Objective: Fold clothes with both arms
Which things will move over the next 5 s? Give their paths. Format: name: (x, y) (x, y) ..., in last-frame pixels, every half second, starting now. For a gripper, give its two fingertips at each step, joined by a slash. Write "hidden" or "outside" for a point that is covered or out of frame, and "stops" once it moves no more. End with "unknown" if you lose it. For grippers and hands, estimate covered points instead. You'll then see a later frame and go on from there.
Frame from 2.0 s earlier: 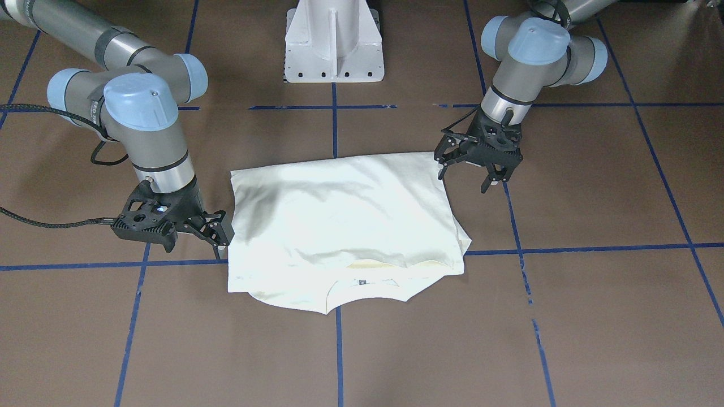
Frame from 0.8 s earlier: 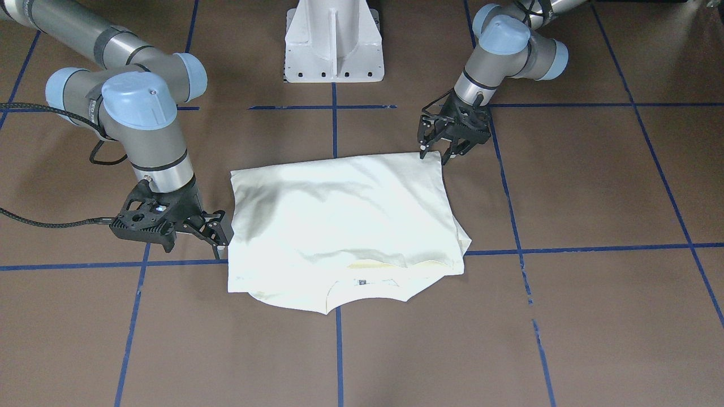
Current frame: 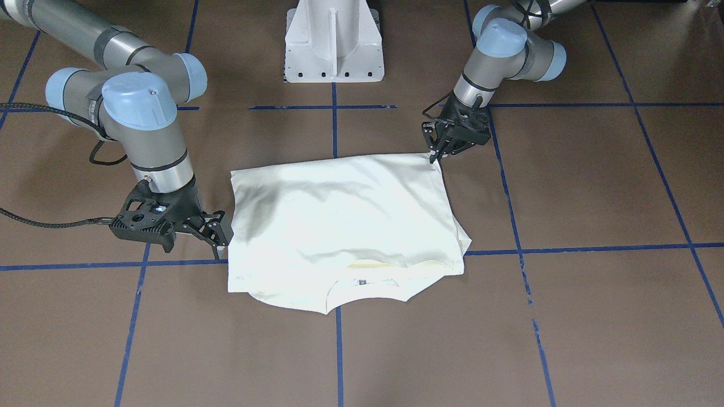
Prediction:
white T-shirt: (345, 230) (359, 238) (372, 255) (380, 283) (387, 288) (390, 289) (390, 289) (390, 289) (390, 289) (390, 289) (381, 287)
robot's left gripper: (435, 163)/(429, 162) (454, 177)/(453, 177) (496, 260)/(496, 260) (494, 350)/(493, 350) (540, 375)/(510, 369) (568, 353)/(515, 337) (572, 348)/(520, 334) stops
robot's right gripper: (219, 256)/(174, 250) (220, 257)/(175, 250) (220, 258)/(175, 251) (219, 257)/(173, 251) (234, 255)/(189, 248) (285, 266)/(247, 258) (314, 273)/(285, 265) (313, 263)/(289, 257) (304, 259)/(284, 254) (306, 255)/(290, 251) (302, 249)/(301, 249)

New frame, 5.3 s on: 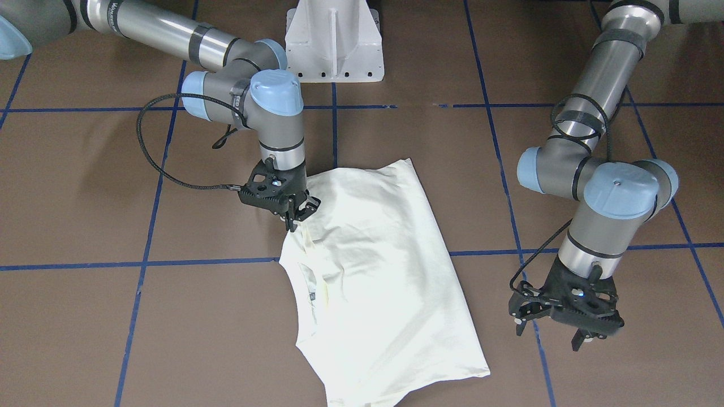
white T-shirt: (376, 285) (363, 274) (351, 263) stops
robot's left gripper: (571, 348)/(520, 333) (570, 348)/(518, 333) (550, 335)/(501, 321) (490, 255)/(450, 243) (446, 182)/(415, 176) (413, 163)/(392, 161) (410, 160)/(391, 159) (411, 157)/(391, 156) (414, 156)/(395, 155) (411, 153)/(391, 152) (407, 152)/(391, 151)
robot's right gripper: (294, 231)/(293, 231) (282, 193)/(280, 193) (289, 174)/(264, 172) (286, 144)/(249, 143) (293, 134)/(258, 133) stops

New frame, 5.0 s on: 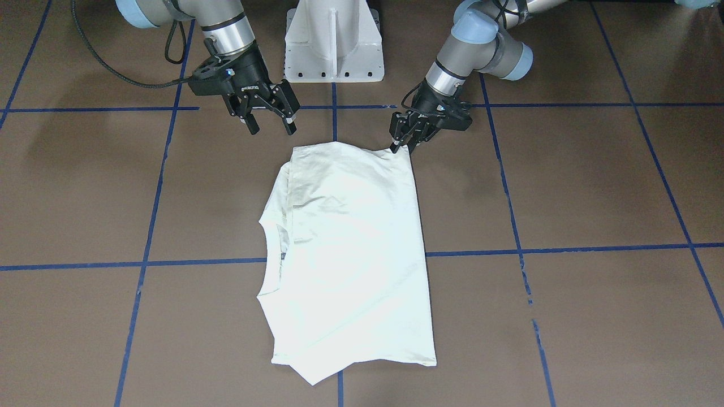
white T-shirt: (348, 260) (348, 260) (348, 260) (348, 260) (348, 260) (348, 260) (348, 260) (348, 260) (347, 255) (346, 249) (345, 239)
robot's left gripper: (406, 152)/(391, 151) (402, 153)/(394, 152) (397, 151)/(396, 151) (395, 148)/(394, 148) (395, 148)/(393, 148) (395, 148)/(394, 148) (396, 148)/(395, 148) (396, 149)/(395, 149) (396, 149)/(395, 148) (395, 146)/(394, 146) (387, 114)/(386, 114)
robot's right gripper: (292, 134)/(258, 134) (292, 135)/(258, 134) (292, 143)/(260, 140) (297, 160)/(266, 153) (305, 173)/(275, 165) (304, 174)/(276, 166) (305, 171)/(280, 164) (305, 169)/(285, 164) (298, 168)/(294, 167) (298, 164)/(297, 164) (287, 138)/(286, 138)

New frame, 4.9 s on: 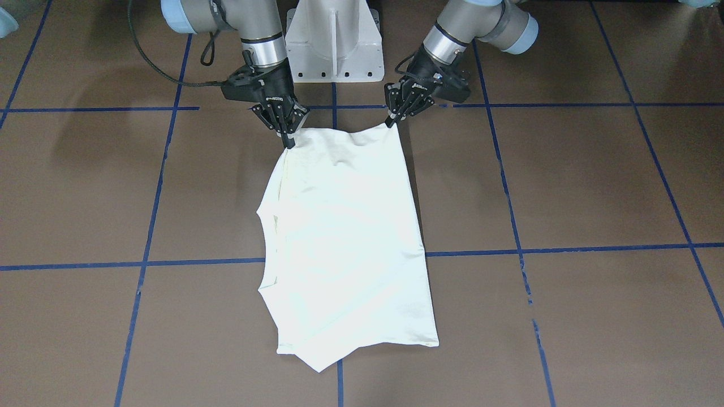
white T-shirt: (345, 244) (345, 222) (345, 199) (345, 177) (344, 182) (344, 188) stops
robot's left gripper: (389, 127)/(388, 127) (395, 57)/(393, 57) (388, 54)/(387, 54) (393, 111)/(392, 111) (397, 150)/(395, 150) (395, 174)/(394, 174) (396, 188)/(394, 188) (397, 190)/(396, 190) (412, 192)/(389, 191) (432, 194)/(390, 190) (432, 194)/(391, 190)
robot's right gripper: (291, 147)/(290, 147) (271, 82)/(270, 82) (278, 92)/(277, 92) (284, 146)/(284, 146) (283, 185)/(283, 185) (289, 199)/(288, 199) (288, 204)/(287, 204) (283, 208)/(282, 208) (295, 210)/(275, 204) (318, 186)/(279, 181) (317, 191)/(278, 188)

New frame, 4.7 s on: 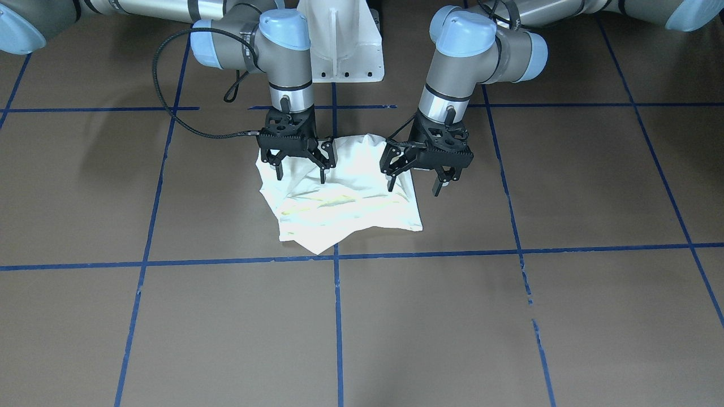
white T-shirt: (342, 190) (342, 190) (342, 190) (342, 190) (342, 190) (342, 190) (340, 192) (335, 197) (330, 202) stops
robot's left gripper: (432, 195)/(391, 190) (432, 194)/(390, 190) (432, 195)/(390, 189) (432, 194)/(390, 189) (431, 195)/(390, 189) (431, 195)/(390, 190) (431, 195)/(390, 190) (431, 195)/(390, 189) (431, 195)/(389, 189) (427, 194)/(386, 187) (403, 175)/(368, 158)
robot's right gripper: (322, 182)/(283, 179) (310, 201)/(271, 197) (295, 239)/(255, 232) (313, 243)/(273, 238) (311, 229)/(284, 224) (306, 220)/(281, 215) (302, 207)/(290, 204) (296, 207)/(296, 207) (280, 226)/(280, 226) (287, 235)/(275, 232) (291, 233)/(247, 230)

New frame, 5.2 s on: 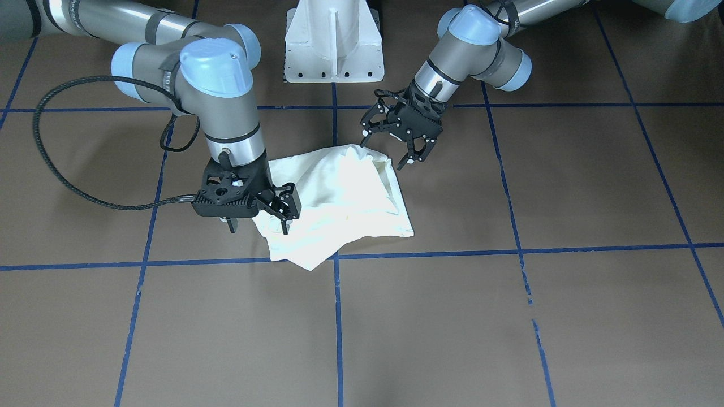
robot's left gripper: (396, 168)/(362, 147) (390, 167)/(361, 142) (381, 166)/(354, 140) (371, 158)/(346, 131) (363, 142)/(341, 113) (362, 134)/(343, 102) (380, 143)/(360, 108) (371, 139)/(346, 110) (356, 137)/(330, 115) (359, 144)/(334, 125) (361, 145)/(336, 126)
robot's right gripper: (286, 232)/(238, 230) (277, 231)/(229, 230) (269, 231)/(221, 230) (267, 232)/(218, 230) stops

